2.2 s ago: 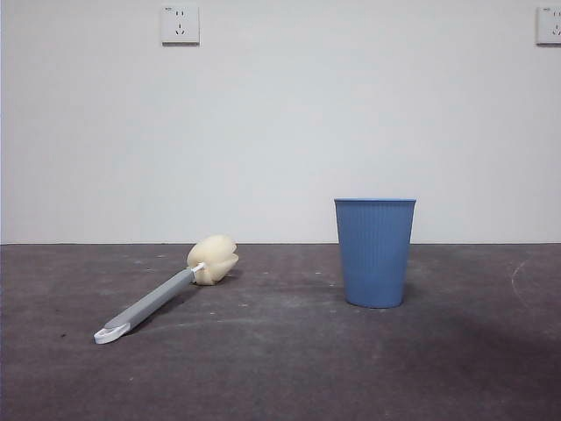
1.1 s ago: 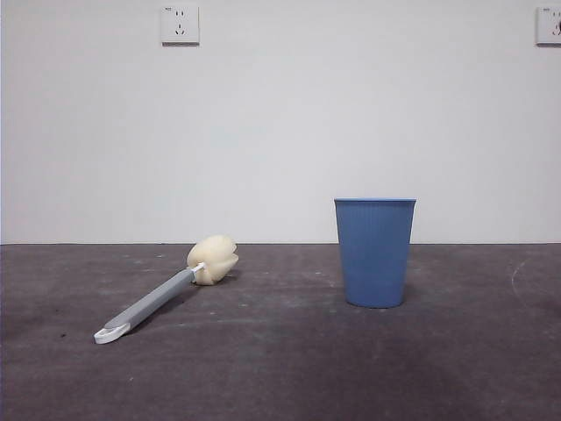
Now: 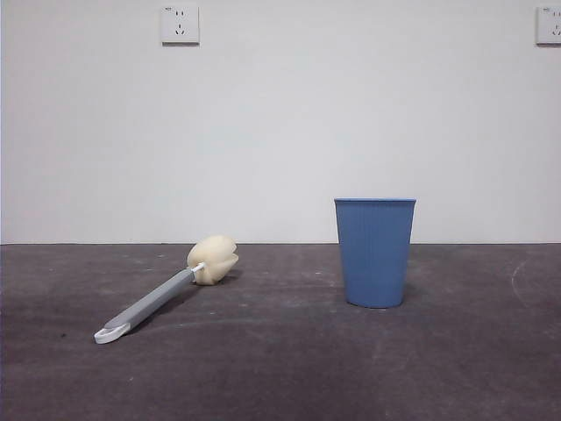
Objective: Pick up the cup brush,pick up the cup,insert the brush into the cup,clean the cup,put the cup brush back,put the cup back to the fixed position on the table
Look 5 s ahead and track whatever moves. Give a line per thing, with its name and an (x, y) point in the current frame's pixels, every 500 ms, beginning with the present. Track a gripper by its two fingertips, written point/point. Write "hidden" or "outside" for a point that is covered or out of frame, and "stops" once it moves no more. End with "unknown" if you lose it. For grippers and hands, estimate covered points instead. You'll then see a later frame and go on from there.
sponge cup brush with grey handle: (174, 286) (174, 286) (174, 286) (174, 286) (174, 286) (174, 286) (177, 286) (186, 254) (173, 171) (133, 111) (115, 95)
left gripper: outside (0, 13)/(40, 6) (57, 140)/(122, 136) (93, 249)/(174, 252) (94, 301)/(179, 312) (95, 310)/(178, 321) (114, 316)/(159, 325) (135, 282)/(158, 289) (115, 191)/(137, 197) (37, 126)/(53, 131) (1, 108)/(14, 113)
right gripper: outside outside outside outside outside outside outside outside (455, 70)/(521, 142) (412, 174)/(481, 218) (373, 245)/(440, 264)

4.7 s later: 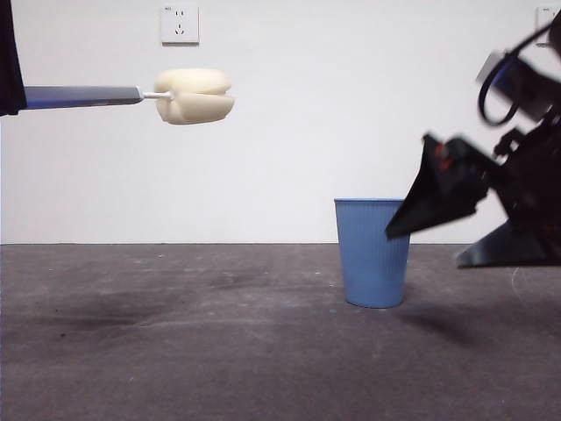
sponge cup brush with grey handle: (114, 96) (115, 94) (116, 94) (117, 94) (119, 102) (145, 130) (182, 157) (213, 190) (195, 217) (151, 200) (209, 234)
blue ribbed plastic cup: (374, 252) (374, 252) (374, 252) (377, 245) (389, 220) (420, 185) (437, 165) (402, 188) (368, 210) (363, 214) (356, 215)
left gripper: (0, 109)/(12, 114) (1, 107)/(15, 113) (2, 107)/(16, 112) (3, 107)/(17, 112) (1, 116)/(7, 121) (1, 143)/(8, 149) (16, 171)/(25, 177) (68, 204)/(76, 211) (50, 232)/(55, 239) (4, 199)/(5, 206) (71, 261)/(74, 269)
right gripper: (387, 234)/(458, 261) (365, 252)/(430, 266) (342, 258)/(400, 268) (342, 260)/(391, 268) (359, 245)/(409, 246) (413, 223)/(441, 207) (457, 211)/(443, 189) (438, 238)/(403, 215) (409, 262)/(371, 238) (404, 265)/(366, 241) (399, 266)/(359, 242)

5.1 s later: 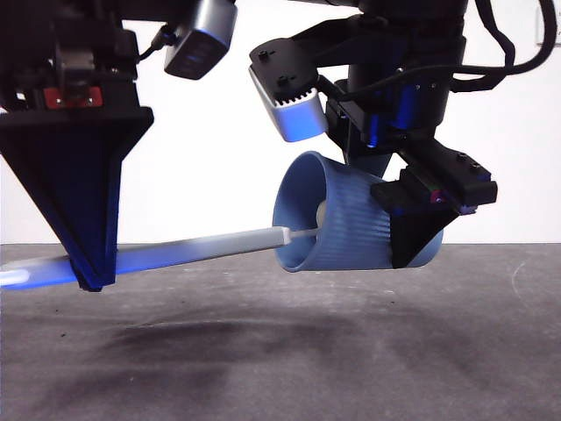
sponge cup brush with grey handle: (226, 245) (222, 241) (109, 142) (125, 83) (175, 203) (180, 255) (185, 279) (188, 287) stops
blue ribbed plastic cup: (354, 215) (346, 211) (352, 184) (345, 54) hidden hidden hidden hidden (389, 52) (346, 193) (361, 234)
left gripper: (89, 281)/(94, 289) (86, 277)/(90, 286) (0, 144)/(0, 150) (28, 119)/(35, 124) (124, 240)/(149, 246) (136, 293)/(161, 300) (142, 313)/(168, 319) (135, 323)/(198, 313) (107, 191)/(171, 173) (46, 87)/(108, 53) (38, 85)/(97, 50)
right gripper: (397, 267)/(358, 242) (386, 265)/(349, 240) (366, 240)/(365, 209) (317, 91)/(393, 86) outside outside outside outside (338, 58)/(421, 78) (310, 220)/(374, 217) (326, 255)/(386, 254)

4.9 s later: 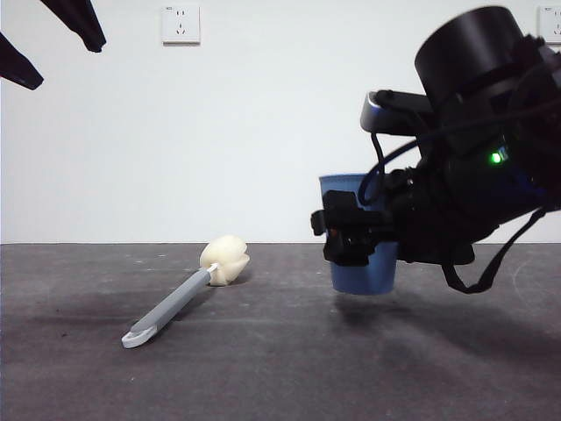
blue ribbed plastic cup: (360, 232) (363, 247) (363, 254) stops
left gripper: (38, 85)/(97, 50) (37, 85)/(96, 51) (32, 88)/(92, 54) (25, 93)/(83, 61) (13, 103)/(59, 70) (7, 102)/(42, 61) (0, 108)/(26, 68) (0, 105)/(32, 65) outside outside outside
right gripper: (326, 253)/(386, 253) (329, 267)/(388, 266) (320, 290)/(392, 289) (358, 272)/(445, 288) outside outside outside outside outside outside outside

